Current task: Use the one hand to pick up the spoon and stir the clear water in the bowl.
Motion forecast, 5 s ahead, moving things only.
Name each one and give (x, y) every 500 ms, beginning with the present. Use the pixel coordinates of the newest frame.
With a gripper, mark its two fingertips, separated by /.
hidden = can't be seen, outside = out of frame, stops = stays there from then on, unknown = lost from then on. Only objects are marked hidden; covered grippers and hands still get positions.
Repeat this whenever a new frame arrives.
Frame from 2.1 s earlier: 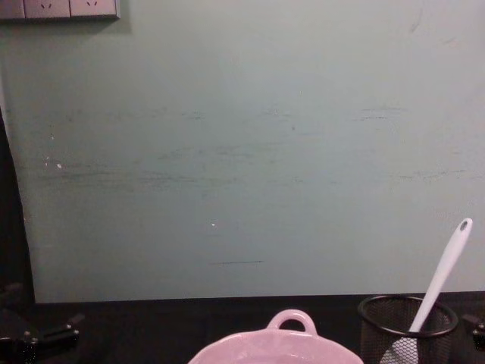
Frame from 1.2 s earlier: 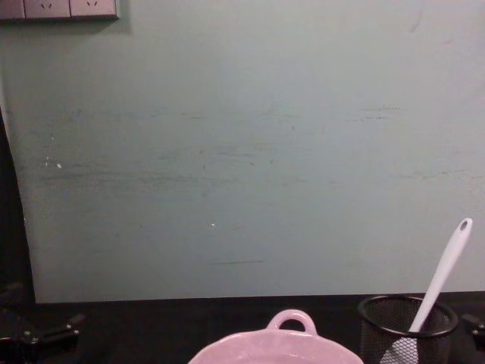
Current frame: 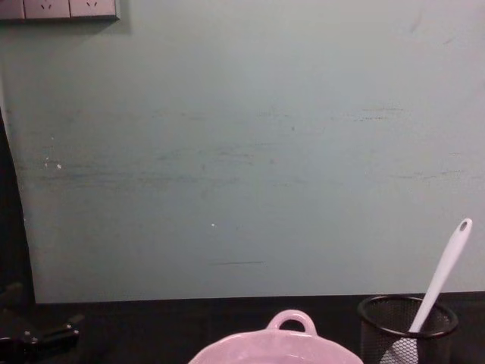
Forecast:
white spatula: (425, 310) (425, 310) (425, 310) (425, 310) (425, 310) (425, 310) (425, 310) (426, 308) (427, 266) (433, 183) (358, 166)
robot's right gripper: outside outside (450, 244)/outside (429, 239)/(477, 266) (416, 238)/(464, 262) (418, 238)/(462, 260) (429, 243)/(452, 255) (440, 248)/(447, 251) (441, 194)/(447, 197) (439, 101)/(446, 102) (350, 74)/(356, 74)

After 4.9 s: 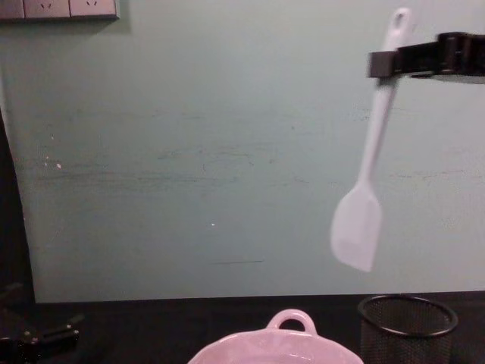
white spatula: (371, 149) (303, 235) (291, 299) (271, 298) (250, 298) (288, 299) (265, 318) (240, 308) (273, 293) (297, 300) (273, 314)
robot's right gripper: (369, 67)/(375, 68) (297, 154)/(303, 153) (281, 228)/(287, 226) (229, 256)/(236, 253) (222, 234)/(229, 232) (275, 232)/(282, 229) (254, 251)/(261, 248) (219, 246)/(226, 244) (258, 220)/(265, 218) (291, 228)/(298, 226) (257, 255)/(265, 253)

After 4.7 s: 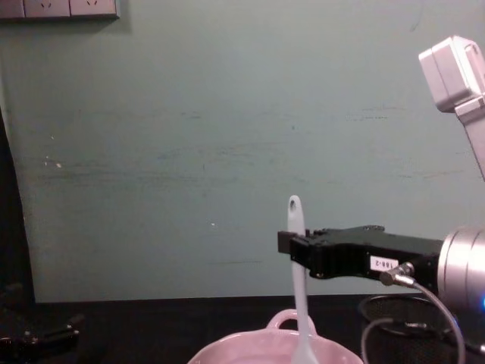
white spatula: (302, 308) (254, 319) (241, 302) (278, 289) (318, 302) (320, 318) (301, 329) (247, 320) (264, 295) (290, 297) (249, 316)
robot's right gripper: (284, 240)/(291, 237) (236, 255)/(244, 252) (222, 235)/(230, 233) (264, 223)/(271, 220) (305, 236)/(313, 233) (336, 249)/(343, 245) (294, 266)/(302, 262) (234, 254)/(243, 251) (256, 230)/(264, 227) (284, 233)/(291, 229) (238, 252)/(246, 248)

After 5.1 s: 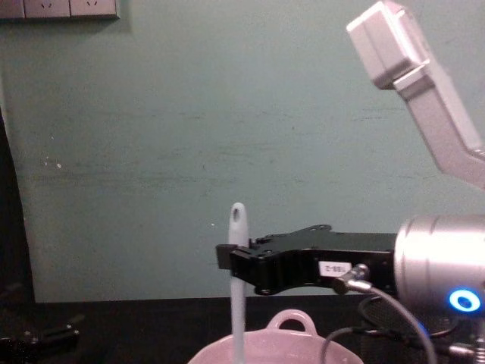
white spatula: (238, 320) (262, 305) (277, 294) (262, 298) (247, 301) (252, 305) (289, 310) (296, 309) (258, 301) (253, 302) (271, 311)
robot's right gripper: (223, 254)/(232, 250) (226, 240)/(234, 237) (273, 234)/(281, 230) (275, 253)/(283, 249) (213, 256)/(222, 253) (253, 228)/(262, 225) (311, 226)/(319, 223) (268, 256)/(277, 253) (223, 250)/(232, 247) (266, 224)/(275, 221) (298, 243)/(306, 240)

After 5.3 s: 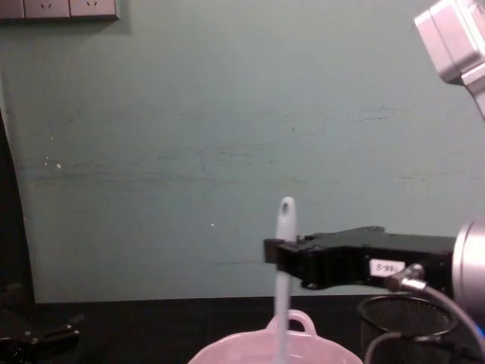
white spatula: (282, 316) (266, 302) (280, 294) (298, 307) (261, 319) (259, 303) (297, 287) (319, 246) (385, 200) (438, 213) (437, 248)
robot's right gripper: (269, 249)/(277, 246) (220, 245)/(229, 242) (272, 226)/(281, 223) (295, 241)/(303, 238) (237, 261)/(246, 258) (245, 235)/(254, 233) (287, 221)/(295, 219) (317, 167)/(326, 167) (393, 115)/(401, 118) (470, 132)/(478, 136) (456, 175)/(464, 179)

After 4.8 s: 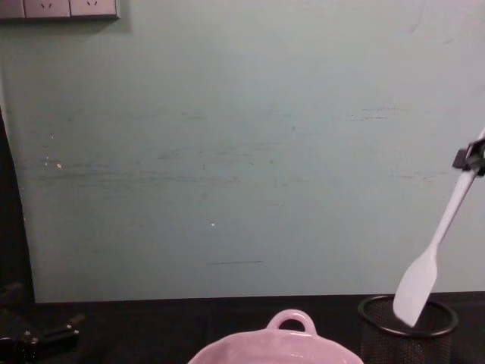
white spatula: (441, 233) (430, 271) (429, 283) (428, 293) (425, 298) (423, 304) (423, 306) (426, 310) (429, 311) stops
robot's right gripper: (462, 159)/(470, 163) (452, 199)/(460, 204) (444, 212)/(452, 216) (437, 226)/(445, 229) (432, 231)/(440, 234) (430, 240)/(437, 244) (430, 240)/(437, 244) (416, 235)/(445, 248) (406, 230)/(457, 253) (427, 222)/(479, 244) outside

